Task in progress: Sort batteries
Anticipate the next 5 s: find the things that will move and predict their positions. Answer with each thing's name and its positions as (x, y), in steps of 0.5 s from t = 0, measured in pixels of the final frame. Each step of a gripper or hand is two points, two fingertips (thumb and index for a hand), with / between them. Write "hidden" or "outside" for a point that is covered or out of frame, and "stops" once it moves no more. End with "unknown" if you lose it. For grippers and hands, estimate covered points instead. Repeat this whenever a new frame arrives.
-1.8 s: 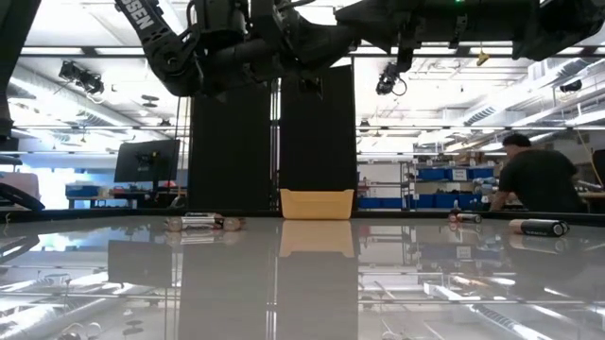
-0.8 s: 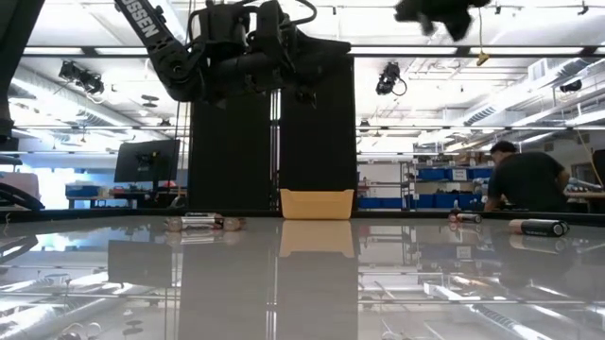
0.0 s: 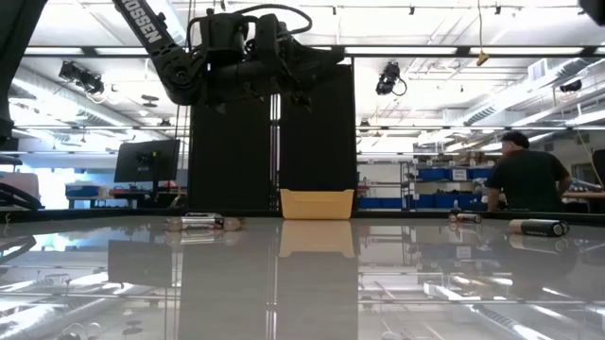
black and silver battery: (550, 227) (550, 227) (550, 227) (550, 227) (550, 227) (550, 227) (550, 227) (550, 227) (554, 227) (570, 227) (544, 209)
robot's left gripper: (345, 70)/(343, 59) (344, 71)/(342, 61) (344, 71)/(342, 61) (344, 71)/(342, 61) (344, 70)/(342, 60) (343, 66)/(340, 56) (317, 94)/(314, 90) (293, 101)/(289, 98) stops
robot's right gripper: outside outside outside outside outside outside (582, 153)/(585, 153) (531, 188)/(550, 188) (543, 221)/(562, 219) (567, 238)/(575, 236) (550, 215)/(555, 213)

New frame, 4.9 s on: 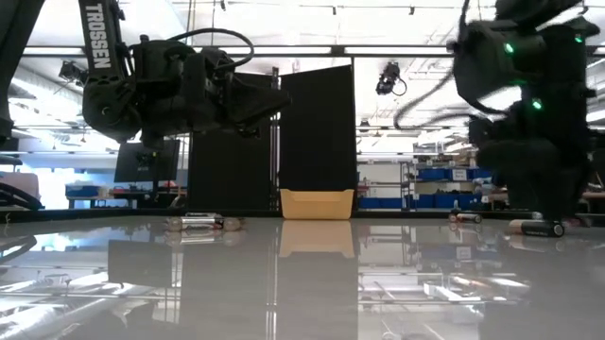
black and silver battery: (565, 218) (457, 173) (359, 124) (324, 73) (317, 53) (316, 46) (315, 46) (314, 44) (308, 44) (238, 57) (103, 63)
robot's left gripper: (293, 103)/(290, 99) (290, 103)/(288, 97) (299, 79)/(296, 72) (306, 90)/(302, 76) (324, 72)/(320, 56) (326, 60)/(323, 50) (326, 54)/(324, 49) (326, 53)/(324, 49) (317, 59)/(316, 55) (249, 82)/(248, 77) (84, 93)/(80, 87)
robot's right gripper: (556, 223)/(562, 221) (478, 188)/(483, 187) (344, 117)/(348, 120) (318, 62)/(320, 65) (315, 52)/(318, 55) (312, 41)/(314, 44) (312, 41)/(314, 45) (314, 36)/(321, 47) (343, 32)/(348, 40) (357, 92)/(357, 92) (359, 99)/(360, 99)

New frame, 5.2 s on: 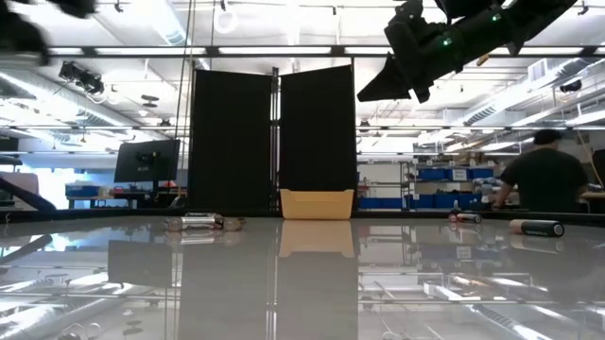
robot's left gripper: outside outside outside outside outside outside (131, 117)/(131, 117) (240, 144)/(240, 144) (253, 183)/(253, 182) (242, 191)/(245, 184) (248, 178)/(242, 174)
robot's right gripper: (359, 98)/(359, 98) (359, 98)/(359, 98) (360, 99)/(360, 99) (360, 100)/(361, 100) (361, 100)/(361, 100) (360, 99)/(360, 99) (349, 116)/(349, 116) (346, 136)/(347, 136) (346, 143)/(347, 144) stops

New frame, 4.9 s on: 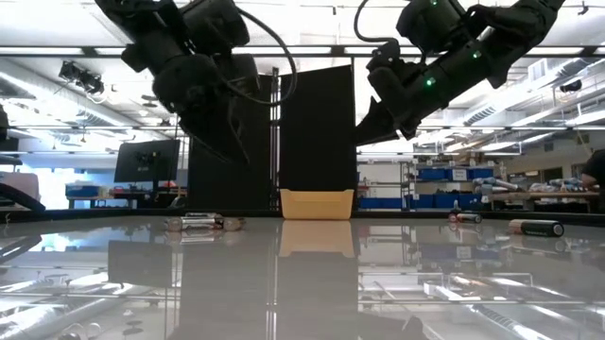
copper and black battery: (229, 224) (229, 224) (229, 224) (229, 224) (229, 224) (235, 217) (264, 189) (299, 164) hidden hidden hidden
robot's left gripper: (252, 176)/(248, 171) (245, 183)/(234, 178) (247, 211)/(235, 214) (249, 220)/(237, 227) (251, 229)/(237, 237) (251, 224)/(240, 230) (279, 192)/(278, 192) (307, 154)/(313, 153) (312, 183)/(316, 183) (308, 196)/(311, 196) (304, 206)/(307, 206)
robot's right gripper: (347, 144)/(347, 144) (346, 141)/(347, 141) (348, 142)/(348, 143) (349, 144)/(349, 144) (351, 146)/(351, 146) (351, 147)/(352, 147) (362, 156)/(362, 156) (374, 169)/(375, 169) stops

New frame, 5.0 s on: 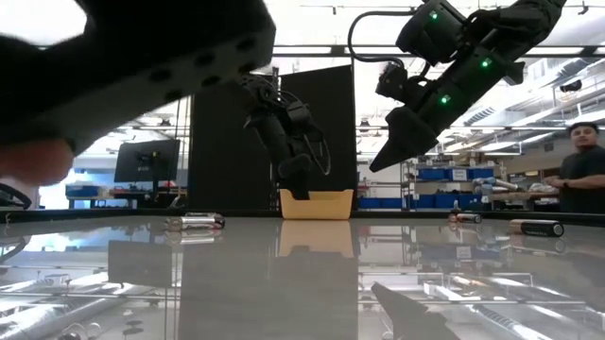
hand on the left: (0, 104)/(59, 162) (30, 74)/(91, 142) outside outside outside outside outside outside outside outside outside
robot's left gripper: (304, 206)/(307, 206) (301, 209)/(305, 211) (315, 185)/(321, 185) (345, 152)/(345, 152) (367, 130)/(367, 130) (389, 115)/(389, 115) (370, 99)/(370, 99) (312, 109)/(312, 108) (288, 125)/(288, 125) (287, 131)/(287, 131) (286, 133)/(286, 133)
robot's right gripper: (373, 169)/(373, 169) (373, 169)/(373, 169) (371, 168)/(372, 167) (384, 156)/(384, 156) (392, 178)/(392, 178) (395, 177)/(395, 177) (411, 163)/(411, 163) (404, 153)/(404, 153) (395, 142)/(395, 143) (450, 164)/(455, 164) (461, 177)/(472, 178)

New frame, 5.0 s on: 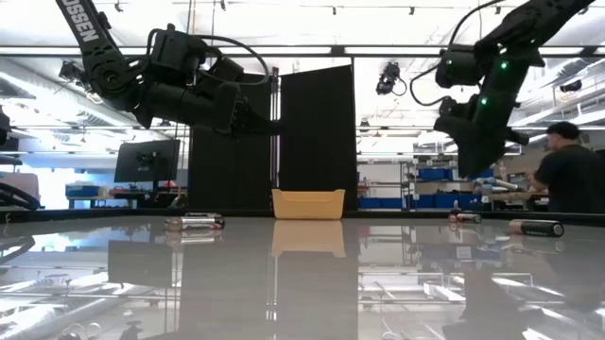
copper and black battery: (468, 218) (468, 218) (468, 218) (468, 218) (468, 218) (463, 214) (438, 190) (388, 161) (346, 176) (320, 192) hidden
red-tipped battery: (454, 217) (454, 217) (454, 217) (454, 217) (453, 217) (447, 217) (430, 217) (417, 217) (422, 217) (427, 217) (431, 217)
robot's right gripper: (461, 177)/(472, 178) (468, 202)/(480, 202) (471, 210)/(484, 209) (474, 215)/(487, 214) (468, 219)/(482, 218) (474, 221)/(479, 220) (473, 211)/(477, 211) (392, 162)/(396, 163) (334, 165)/(336, 165) (329, 195)/(331, 195) (329, 202)/(330, 202)

